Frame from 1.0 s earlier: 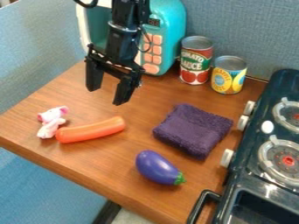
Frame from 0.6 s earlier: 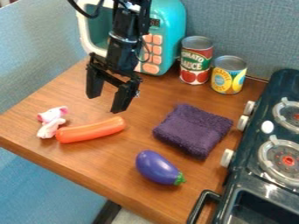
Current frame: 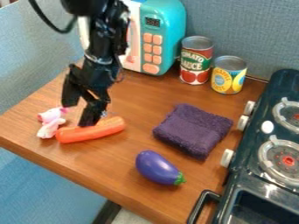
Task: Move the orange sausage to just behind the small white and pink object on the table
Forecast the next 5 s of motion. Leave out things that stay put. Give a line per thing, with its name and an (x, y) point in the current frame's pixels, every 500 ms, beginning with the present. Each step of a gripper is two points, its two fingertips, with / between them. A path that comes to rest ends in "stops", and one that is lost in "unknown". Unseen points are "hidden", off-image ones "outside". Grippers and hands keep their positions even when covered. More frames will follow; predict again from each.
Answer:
orange toy sausage: (91, 131) (91, 132) (90, 133) (85, 116) (69, 90) (55, 86) (48, 92) (43, 82) (55, 90) (67, 94) (71, 95)
black robot gripper: (69, 106)/(86, 125) (82, 126)/(100, 144) (89, 127)/(104, 141) (82, 112)/(98, 121) (65, 87)/(82, 93) (52, 82)/(68, 87) (46, 87)/(62, 91) (39, 78)/(55, 82) (50, 87)/(68, 91) (59, 92)/(80, 97) (61, 93)/(86, 97)

